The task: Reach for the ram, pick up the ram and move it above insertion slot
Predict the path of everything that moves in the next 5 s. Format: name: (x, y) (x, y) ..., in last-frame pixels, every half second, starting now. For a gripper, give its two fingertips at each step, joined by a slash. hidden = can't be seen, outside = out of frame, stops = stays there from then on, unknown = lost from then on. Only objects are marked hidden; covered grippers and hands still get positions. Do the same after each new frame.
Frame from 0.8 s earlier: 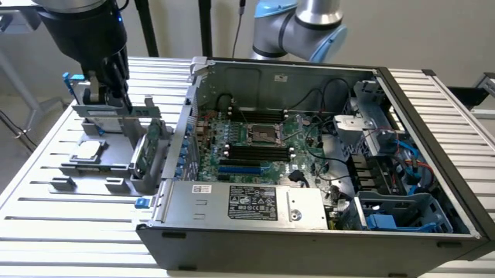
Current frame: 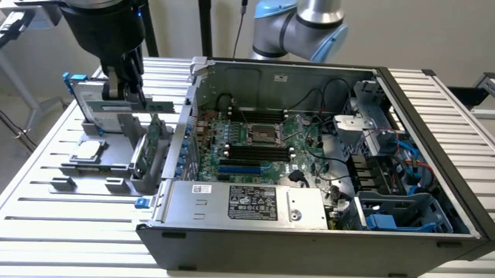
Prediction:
green RAM module: (131, 107) (141, 104) (153, 101) (167, 99) (181, 97) (195, 94) (209, 92) (220, 90) (230, 88) (240, 88) (249, 87)
gripper: (142, 107)/(142, 109) (151, 104)/(151, 106) (163, 101)/(163, 103) (176, 98)/(176, 100) (190, 95)/(190, 96) (204, 94)/(204, 95) (217, 92)/(218, 94) (228, 90)/(229, 92) (238, 88)/(239, 90) (248, 88)/(248, 89) (257, 88)/(257, 89)

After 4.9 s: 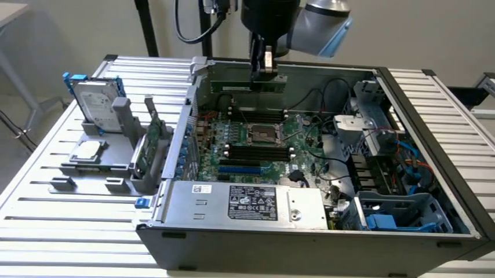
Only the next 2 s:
green RAM module: (247, 87) (254, 87) (258, 86) (260, 85) (263, 84)
gripper: (255, 88)/(256, 89) (263, 88)/(263, 89) (267, 87)/(267, 88) (269, 86)/(270, 87) (271, 85)/(271, 87)

